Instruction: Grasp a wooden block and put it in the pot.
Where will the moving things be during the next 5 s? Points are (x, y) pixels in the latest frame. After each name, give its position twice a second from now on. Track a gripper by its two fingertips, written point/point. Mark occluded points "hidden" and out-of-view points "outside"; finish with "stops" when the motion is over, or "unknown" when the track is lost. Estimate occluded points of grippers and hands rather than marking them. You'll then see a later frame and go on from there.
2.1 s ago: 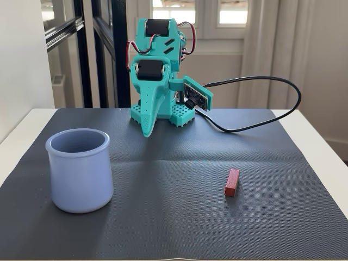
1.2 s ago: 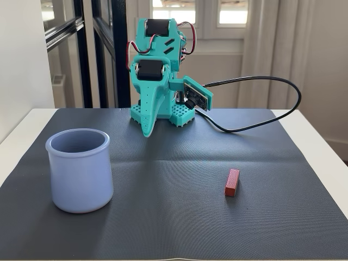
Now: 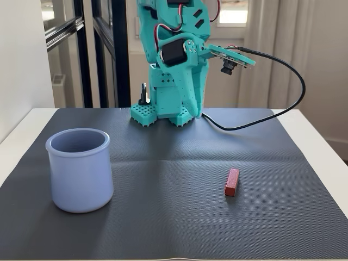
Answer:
red wooden block: (232, 183) (232, 183) (232, 183) (232, 183) (233, 183) (233, 183) (235, 182) (230, 170) (188, 143) (114, 120) (78, 113)
gripper: (197, 118)/(196, 118) (241, 120)/(240, 120) (255, 149)/(238, 150) (261, 176)/(238, 177) (251, 180)/(228, 180) (243, 183)/(230, 182) (242, 184)/(235, 183) (245, 171)/(238, 172) (201, 148)/(193, 149) (126, 128)/(119, 128) (90, 121)/(83, 121)

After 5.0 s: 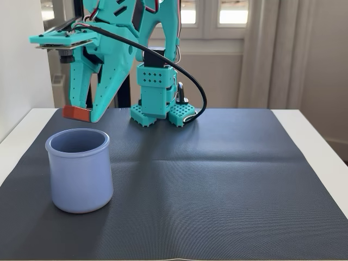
gripper: (90, 121)/(83, 121) (82, 127)/(76, 126) (82, 128)/(73, 126) (91, 96)/(90, 96) (114, 101)/(114, 101) (130, 131)/(130, 131) (127, 135)/(127, 135) (140, 135)/(140, 135) (150, 136)/(150, 136) stops

